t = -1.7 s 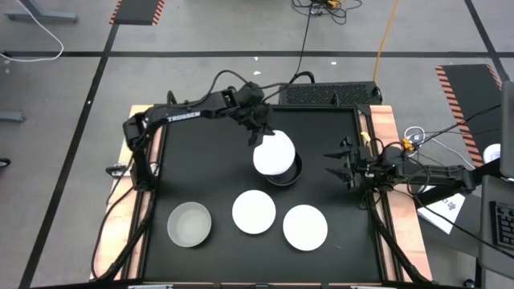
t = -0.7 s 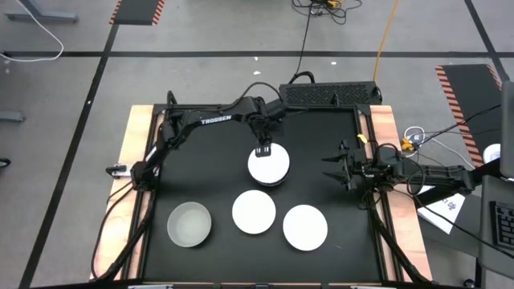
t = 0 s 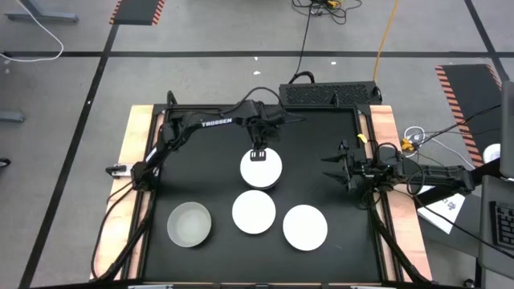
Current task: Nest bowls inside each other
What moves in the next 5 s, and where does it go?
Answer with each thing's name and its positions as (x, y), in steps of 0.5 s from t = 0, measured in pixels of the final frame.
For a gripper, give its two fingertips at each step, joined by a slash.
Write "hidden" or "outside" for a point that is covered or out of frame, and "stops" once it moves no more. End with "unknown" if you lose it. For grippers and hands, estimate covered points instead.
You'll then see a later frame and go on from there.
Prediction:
left gripper: (259, 159)/(259, 154) (258, 160)/(259, 155) (259, 162)/(259, 156) (259, 163)/(260, 155) (260, 159)/(262, 148) (261, 148)/(262, 138) (246, 132)/(248, 127) (229, 129)/(230, 126) (212, 132)/(212, 129) (199, 136)/(199, 134) (188, 140)/(188, 138)

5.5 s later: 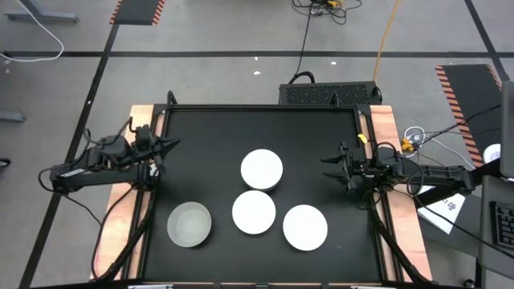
left gripper: (180, 141)/(180, 140) (188, 146)/(188, 144) (195, 150)/(195, 148) (196, 151)/(196, 149) (196, 152)/(196, 150) (197, 154)/(197, 152) (198, 156)/(198, 154) (198, 159)/(198, 157) (198, 160)/(198, 158) stops
right gripper: (320, 160)/(322, 173) (321, 162)/(325, 177) (322, 165)/(327, 180) (312, 173)/(322, 188) (308, 192)/(316, 207) (311, 197)/(318, 210) (317, 197)/(325, 206) (316, 205)/(314, 214) (318, 209)/(313, 217) (318, 211)/(312, 219) (317, 213)/(312, 219)

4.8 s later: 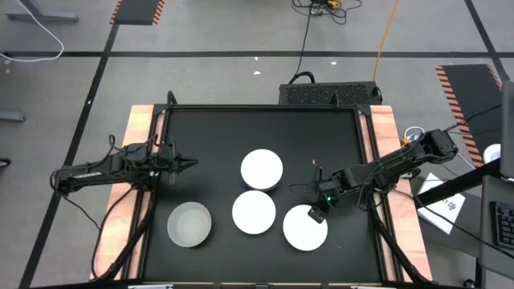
white bowl: (305, 227) (308, 229) (308, 227) (301, 222) (309, 213) (314, 207) (314, 205) (309, 198) (306, 187) (301, 175) (287, 158)
right gripper: (317, 212)/(312, 219) (316, 215)/(313, 220) (316, 213)/(312, 218) (310, 206)/(307, 210) (316, 194)/(313, 197) (320, 186)/(318, 189) (319, 186)/(318, 188) (315, 179)/(314, 182) (313, 167)/(313, 170) (307, 155)/(306, 158) (291, 139)/(290, 142)

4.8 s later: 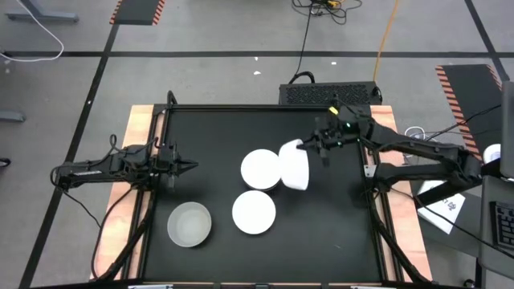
white bowl: (294, 165) (277, 148) (272, 142) (268, 144) (262, 152) (261, 157) (262, 161) (264, 166) stops
right gripper: (297, 145)/(296, 148) (281, 130)/(279, 133) (277, 125)/(274, 128) (274, 128)/(271, 131) (269, 135)/(266, 139) (267, 140)/(265, 144) (266, 144)/(264, 149) (267, 151)/(265, 155) (267, 153)/(264, 157) stops

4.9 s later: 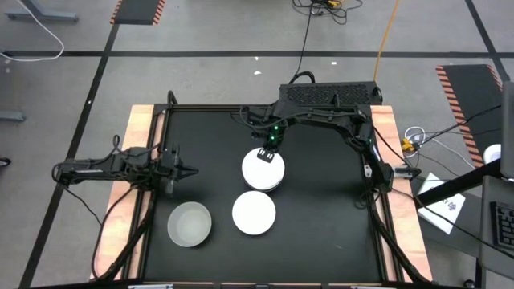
right gripper: (266, 154)/(263, 159) (266, 155)/(264, 161) (266, 157)/(264, 163) (266, 156)/(262, 164) (266, 153)/(263, 161) (264, 151)/(261, 157) (262, 156)/(261, 159) (281, 161)/(280, 163) (300, 165)/(300, 167) (310, 170)/(310, 172) (314, 171)/(314, 174)

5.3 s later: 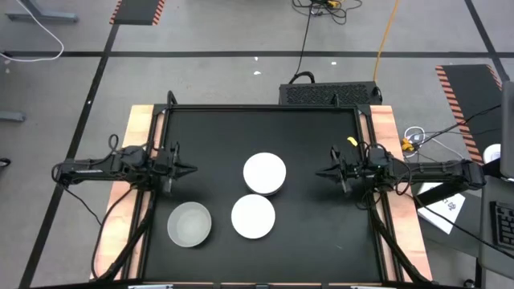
grey bowl: (190, 224) (190, 224) (190, 224) (190, 224) (190, 224) (190, 224) (190, 224) (190, 224) (191, 223) (198, 214) (210, 204)
left gripper: (198, 169)/(198, 168) (193, 177)/(195, 169) (190, 208)/(198, 196) (188, 210)/(188, 200) (186, 213)/(181, 203) (187, 212)/(181, 203) (188, 213)/(183, 204) (191, 215)/(186, 207) (191, 214)/(188, 210) (194, 207)/(191, 202) (205, 185)/(203, 182)

